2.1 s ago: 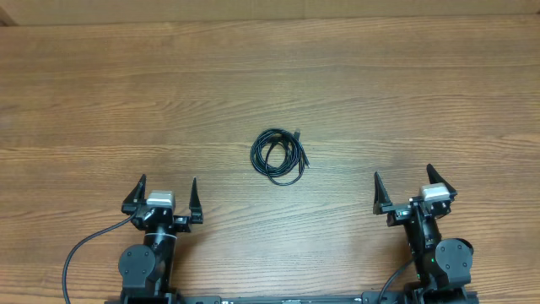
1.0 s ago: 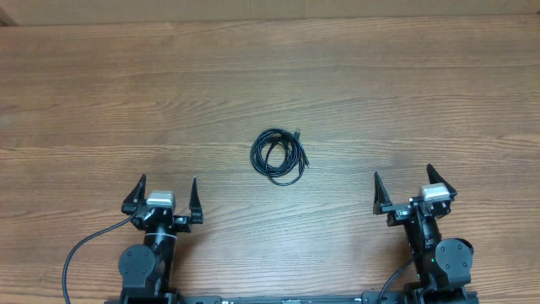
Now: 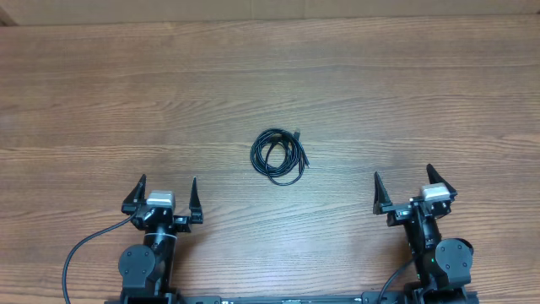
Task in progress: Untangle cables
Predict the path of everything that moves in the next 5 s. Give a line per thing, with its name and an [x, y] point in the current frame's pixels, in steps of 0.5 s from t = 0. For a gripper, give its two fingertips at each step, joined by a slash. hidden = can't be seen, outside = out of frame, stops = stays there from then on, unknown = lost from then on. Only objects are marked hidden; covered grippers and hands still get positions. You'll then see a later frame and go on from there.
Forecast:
black cable with silver plugs: [280, 157] [280, 157] [280, 157] [280, 157] [281, 157] [284, 157] [287, 157] [286, 138] [284, 108] [277, 124] [283, 135]
long black USB cable: [278, 154] [278, 154] [278, 154] [278, 154] [279, 153] [281, 153] [284, 152] [285, 140] [286, 119] [273, 133] [273, 138]
short black cable: [278, 152] [278, 152] [278, 152] [278, 152] [280, 152] [282, 152] [285, 151] [287, 140] [288, 121] [274, 136] [274, 140]
robot's left gripper: [147, 177]/[193, 180] [148, 189]/[193, 191] [145, 186]/[191, 184] [161, 158]/[204, 152] [216, 135]/[257, 142] [238, 142]/[264, 147] [253, 150]/[257, 151] [277, 130]/[277, 130] [264, 70]/[264, 70] [270, 99]/[270, 99] [199, 105]/[231, 101]
robot's right gripper: [381, 174]/[427, 167] [388, 172]/[432, 172] [383, 162]/[428, 165] [365, 136]/[407, 135] [363, 135]/[404, 135] [362, 138]/[404, 138] [362, 138]/[404, 138] [359, 136]/[399, 135] [351, 140]/[389, 141] [353, 139]/[392, 140] [357, 141]/[396, 142]

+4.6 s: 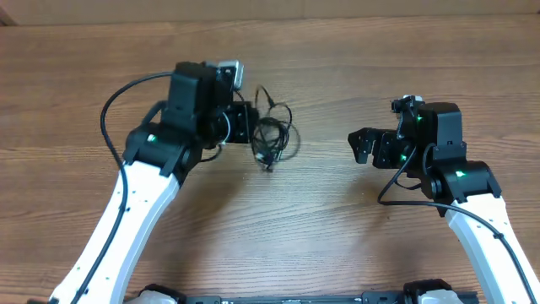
black cable with silver plugs: [275, 130] [285, 136] [290, 140] [290, 140] [293, 141] [300, 144] [305, 152] [305, 68] [264, 119] [300, 153] [320, 131]
long black USB cable: [270, 138] [274, 138] [277, 139] [276, 139] [277, 139] [279, 140] [275, 133] [287, 72] [252, 124] [268, 148] [286, 137]
short black cable: [270, 140] [275, 140] [278, 139] [278, 139] [279, 140] [281, 141] [278, 136] [294, 63] [259, 118] [278, 148] [302, 134]
robot's left gripper: [251, 115]/[255, 115] [208, 109]/[238, 105] [244, 140]/[266, 138] [246, 132]/[258, 131] [252, 144]/[268, 143] [259, 142]/[263, 142] [264, 117]/[264, 117] [271, 61]/[271, 61] [271, 77]/[271, 77] [287, 96]/[287, 96] [332, 58]/[332, 58]
robot's right gripper: [354, 139]/[393, 140] [357, 142]/[396, 143] [361, 142]/[402, 145] [361, 143]/[402, 145] [361, 143]/[402, 145] [361, 143]/[402, 145] [361, 144]/[402, 146] [361, 143]/[402, 146] [361, 143]/[402, 145] [343, 129]/[378, 126] [329, 132]/[358, 125]

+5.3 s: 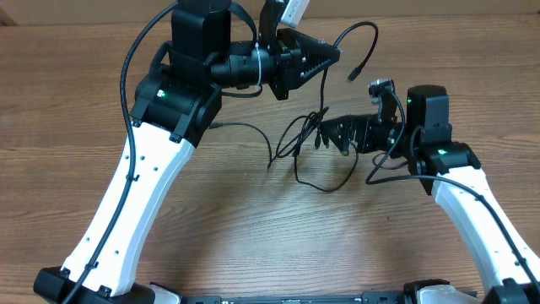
black cable with silver plugs: [327, 128] [327, 131] [319, 146] [301, 153] [283, 160] [272, 163] [273, 162] [285, 152] [300, 137] [304, 135] [306, 140]
long black USB cable: [283, 139] [286, 141] [280, 152] [265, 158] [250, 163] [241, 166] [243, 166] [251, 156] [263, 142] [277, 142] [274, 148]
short black cable: [301, 137] [304, 138] [295, 153] [276, 158] [257, 163] [246, 165] [248, 165] [260, 154] [279, 139] [290, 137] [287, 144]
robot's left gripper: [337, 54]/[337, 54] [342, 57]/[342, 57] [324, 86]/[324, 86] [224, 115]/[270, 121] [230, 124]/[268, 128] [224, 140]/[251, 145] [218, 142]/[241, 146] [232, 154]/[233, 155] [272, 114]/[272, 114] [308, 106]/[308, 106] [307, 108]/[307, 108]
robot's right gripper: [324, 126]/[352, 121] [317, 115]/[334, 111] [320, 126]/[333, 126] [352, 135]/[380, 139] [353, 138]/[383, 142] [353, 140]/[384, 144] [354, 140]/[385, 144] [353, 141]/[385, 145] [324, 145]/[349, 144] [317, 132]/[341, 131] [311, 122]/[327, 120]

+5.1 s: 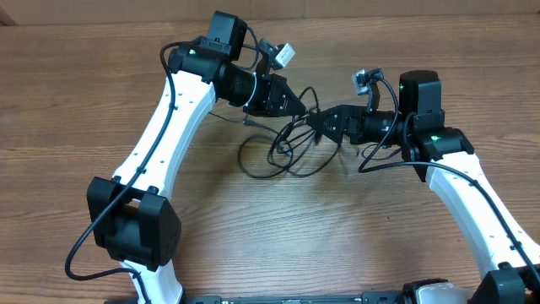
black cable with silver plugs: [306, 141] [308, 140] [313, 140] [318, 142] [309, 140] [312, 145] [310, 149] [312, 146] [334, 112] [362, 78] [376, 80]
long black USB cable: [273, 149] [265, 141] [264, 138] [277, 139] [281, 139] [281, 140] [281, 140] [282, 142] [307, 140] [327, 144] [326, 144]
short black cable: [286, 145] [271, 140] [267, 138] [278, 137] [283, 135] [284, 136] [284, 138] [286, 139] [310, 139] [328, 145] [326, 144]
robot's left gripper: [304, 110]/[304, 110] [320, 102]/[320, 102] [324, 94]/[324, 94] [326, 101]/[326, 101] [283, 110]/[283, 110] [306, 110]/[306, 110] [311, 111]/[311, 111] [298, 110]/[299, 111] [236, 94]/[259, 100] [248, 99]/[271, 101] [282, 117]/[302, 118]
robot's right gripper: [310, 121]/[327, 119] [315, 123]/[331, 128] [323, 101]/[346, 105] [337, 89]/[337, 89] [359, 104]/[368, 104] [327, 108]/[357, 99] [311, 98]/[327, 86] [326, 98]/[326, 98] [392, 53]/[392, 53] [404, 14]/[404, 14] outside

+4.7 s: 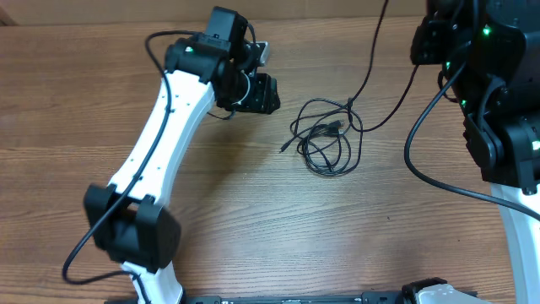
black cable with silver plugs: [371, 80] [380, 80] [384, 80] [386, 80] [393, 86] [437, 109] [454, 119] [470, 132] [483, 149] [484, 164] [486, 165]
long black USB cable: [326, 144] [326, 144] [327, 144] [327, 144] [327, 144] [280, 123] [261, 122] [258, 124] [257, 124] [256, 122] [251, 122]
short black cable: [326, 144] [326, 144] [326, 144] [326, 144] [326, 144] [285, 128] [269, 124] stops
robot's left gripper: [259, 105]/[281, 106] [301, 125]/[321, 129] [317, 134]/[337, 150] [318, 131]/[330, 144] [297, 127]/[297, 127] [210, 67]/[210, 67] [217, 90]/[217, 90] [217, 101]/[217, 101] [217, 101]/[217, 101] [214, 98]/[214, 98] [181, 78]/[181, 78]
robot's right gripper: [441, 1]/[441, 1] outside outside outside outside outside outside outside outside [451, 75]/[480, 97] [341, 99]/[376, 98]

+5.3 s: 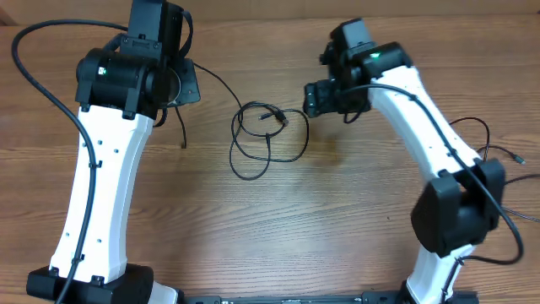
long black USB cable: [245, 124] [245, 124] [245, 124] [250, 126] [264, 125] [283, 112] [283, 122] [285, 130] [287, 134] stops
short black cable: [263, 123] [263, 123] [263, 123] [274, 127] [303, 132] [328, 129] [320, 134] stops
robot's left gripper: [173, 89]/[174, 89] [173, 90]/[173, 90] [173, 90]/[173, 90] [173, 90]/[173, 90] [159, 90]/[159, 90] [127, 93]/[127, 93] [152, 94]/[163, 90] [164, 98]/[191, 91] [173, 99]/[200, 94] stops
robot's right gripper: [309, 111]/[344, 107] [291, 118]/[323, 118] [302, 135]/[328, 137] [323, 147]/[324, 147] [394, 121]/[394, 121] [513, 77]/[513, 77] [415, 65]/[441, 73] [348, 99]/[373, 105] [323, 118]/[347, 127] [323, 131]/[344, 143] [337, 147]/[337, 147]

